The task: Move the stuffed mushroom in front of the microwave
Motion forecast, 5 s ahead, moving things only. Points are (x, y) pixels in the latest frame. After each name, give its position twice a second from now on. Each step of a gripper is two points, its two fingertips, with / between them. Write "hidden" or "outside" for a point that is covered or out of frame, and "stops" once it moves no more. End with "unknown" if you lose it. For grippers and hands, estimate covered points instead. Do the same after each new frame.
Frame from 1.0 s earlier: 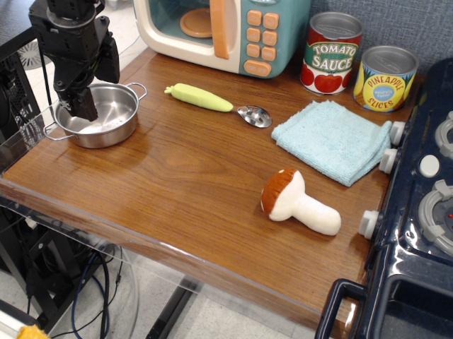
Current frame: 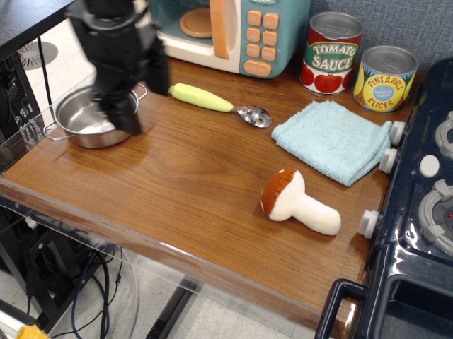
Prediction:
stuffed mushroom: (300, 203) (300, 203) (303, 203) (308, 204) (309, 205) (303, 207) (271, 179) (225, 94) (197, 54) (167, 50) (147, 61)
black robot gripper: (135, 133)/(163, 94) (198, 178)/(231, 138) (247, 212)/(283, 174) (274, 214)/(305, 180) (286, 203)/(306, 183) (281, 203)/(297, 186) (249, 168)/(264, 152) (204, 87)/(215, 70) (178, 47)/(187, 32) (151, 45)/(158, 31) (132, 54)/(139, 41)

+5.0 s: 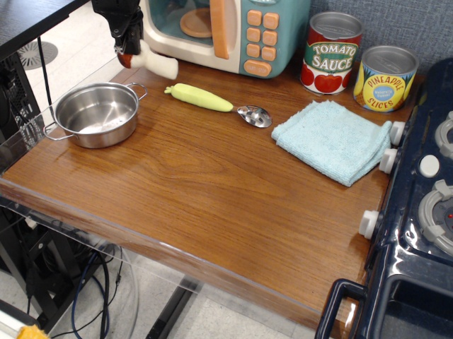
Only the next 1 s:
stuffed mushroom: (147, 61) (146, 70) (146, 72)
black robot gripper: (132, 54)/(139, 41) (129, 70)/(135, 55) (127, 83)/(134, 55)

